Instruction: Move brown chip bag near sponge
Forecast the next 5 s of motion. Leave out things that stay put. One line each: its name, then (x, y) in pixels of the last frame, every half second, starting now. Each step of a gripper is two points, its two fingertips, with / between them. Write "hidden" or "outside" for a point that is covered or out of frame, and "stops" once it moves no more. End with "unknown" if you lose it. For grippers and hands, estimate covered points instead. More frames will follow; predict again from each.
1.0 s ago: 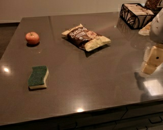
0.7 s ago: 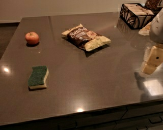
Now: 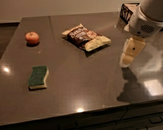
brown chip bag: (86, 38) (86, 38) (86, 38) (86, 38) (86, 38) (86, 38) (86, 36) (84, 35) (81, 38) (79, 44) (77, 53)
robot gripper: (123, 67)/(122, 59) (102, 57)/(101, 51) (89, 53)/(90, 46) (81, 51)/(84, 43) (74, 49)/(79, 41) (80, 48)/(86, 39) (84, 45)/(88, 39) (86, 42)/(88, 39) (87, 40)/(87, 38) (87, 46)/(86, 43) (85, 53)/(84, 50)

